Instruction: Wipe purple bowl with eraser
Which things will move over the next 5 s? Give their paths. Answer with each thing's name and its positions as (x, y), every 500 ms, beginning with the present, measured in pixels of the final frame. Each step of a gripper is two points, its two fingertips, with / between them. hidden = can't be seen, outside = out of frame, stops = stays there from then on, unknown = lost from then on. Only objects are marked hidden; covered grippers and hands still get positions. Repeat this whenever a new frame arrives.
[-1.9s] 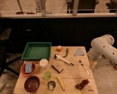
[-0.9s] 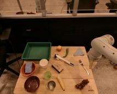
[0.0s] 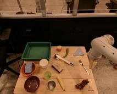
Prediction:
robot's right gripper: (91, 68)/(87, 55) (91, 68)/(87, 55) (85, 68)/(86, 56) (77, 69)/(78, 57) (78, 69)/(78, 57) (74, 70)/(76, 58) (66, 71)/(72, 60) (66, 71)/(71, 61) (64, 73)/(70, 63) (59, 74)/(66, 65) (56, 74)/(63, 64)

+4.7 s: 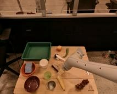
whiteboard eraser: (57, 68) (57, 68) (57, 68) (57, 68) (57, 69) (57, 69) (60, 66) (58, 66) (49, 70) (35, 79) (29, 85)
robot's right gripper: (58, 74)/(64, 64) (56, 74)/(62, 64) (55, 74)/(62, 65) (54, 74)/(61, 65) (56, 72)/(59, 68) (59, 69)/(59, 68) (62, 66)/(63, 65) (63, 65)/(63, 64) (55, 69)/(55, 68) (39, 78)/(39, 77) (34, 82)/(34, 81)

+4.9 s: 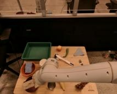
whiteboard eraser: (29, 85) (29, 84) (28, 84) (28, 85) (30, 85) (33, 85) (32, 84) (30, 83) (31, 86) (33, 86) (31, 85)
robot's right gripper: (34, 82)/(34, 81) (34, 82)/(34, 81) (32, 81)/(32, 80) (32, 81)/(31, 80) (33, 82)/(32, 82) (35, 83)/(35, 82) (36, 80)/(36, 79) (33, 79)/(32, 78) (33, 82)/(33, 81) (36, 83)/(36, 82) (36, 80)/(35, 79)

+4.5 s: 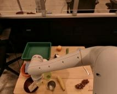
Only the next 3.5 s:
whiteboard eraser: (33, 86) (31, 85) (29, 84) (28, 85) (31, 87) (34, 85) (33, 83) (32, 83)
robot's right gripper: (36, 83)/(36, 82) (36, 80)/(35, 79) (33, 79)/(32, 78) (30, 81)/(29, 80) (34, 83)/(34, 82) (37, 83)/(37, 82) (36, 79)/(36, 79) (34, 79)/(33, 79)

